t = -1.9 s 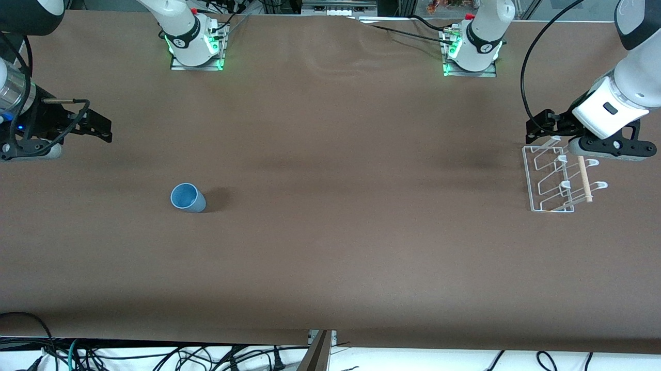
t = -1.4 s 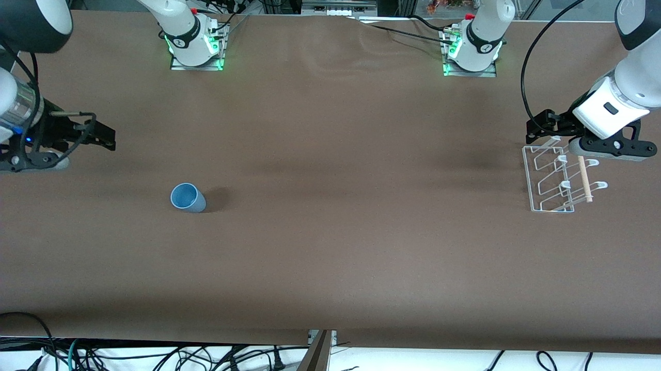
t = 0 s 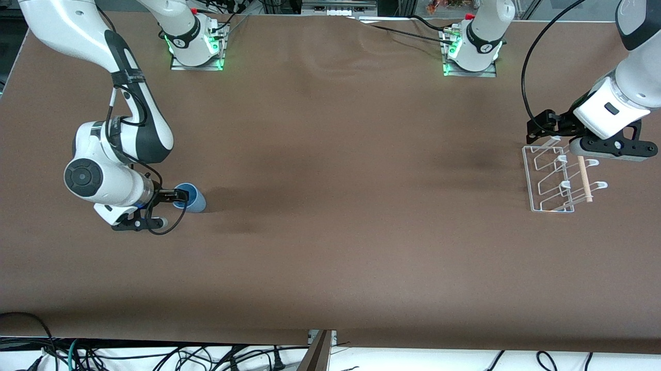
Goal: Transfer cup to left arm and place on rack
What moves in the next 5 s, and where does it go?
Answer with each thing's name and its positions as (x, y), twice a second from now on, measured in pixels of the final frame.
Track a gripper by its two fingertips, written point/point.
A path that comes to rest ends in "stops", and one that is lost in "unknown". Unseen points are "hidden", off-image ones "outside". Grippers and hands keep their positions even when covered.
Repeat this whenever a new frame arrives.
blue plastic cup: (188, 198) (188, 198) (198, 198) (240, 197) (281, 197) (323, 192) (366, 181) (376, 176) (381, 173) (386, 169) (390, 165)
robot's left gripper: (528, 140)/(567, 145) (528, 140)/(567, 145) (528, 140)/(567, 145) (528, 140)/(567, 145) (523, 137)/(561, 142) (498, 131)/(530, 142) (479, 139)/(502, 163) (444, 155)/(459, 188) (411, 158)/(421, 195) (385, 151)/(392, 188) (384, 155)/(387, 184)
robot's right gripper: (153, 200)/(183, 199) (161, 201)/(187, 200) (176, 201)/(180, 201) (188, 210)/(189, 210) (253, 202)/(254, 202) (318, 191)/(319, 191) (353, 179)/(354, 179) (368, 170)/(369, 170) (373, 166)/(374, 166) stops

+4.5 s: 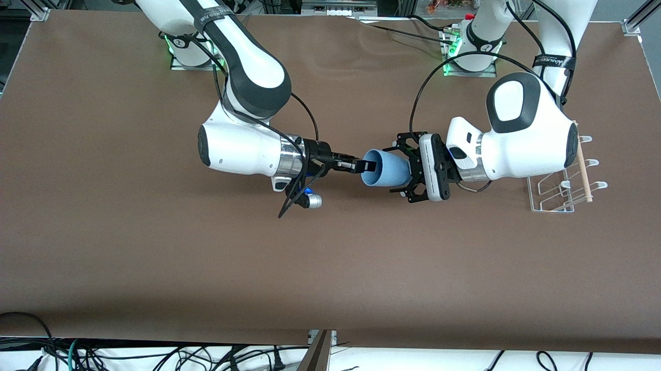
blue plastic cup: (386, 169) (390, 165) (394, 161) hidden hidden hidden hidden (579, 113) (573, 120) (553, 141) (544, 150)
robot's left gripper: (385, 151)/(391, 188) (384, 155)/(387, 184) (388, 151)/(391, 180) (428, 138)/(430, 166) (489, 128)/(496, 153) (530, 106)/(547, 128) (557, 112)/(576, 132) (577, 107)/(595, 124) (568, 112)/(585, 128) (561, 115)/(581, 133) (552, 116)/(580, 132)
robot's right gripper: (373, 166)/(374, 166) (373, 165)/(375, 166) (351, 171)/(366, 177) (289, 184)/(308, 193) (200, 189)/(229, 190) (119, 189)/(155, 190) (82, 165)/(123, 168) (54, 150)/(98, 155) (56, 152)/(100, 155) (51, 160)/(96, 159) (51, 161)/(96, 160)

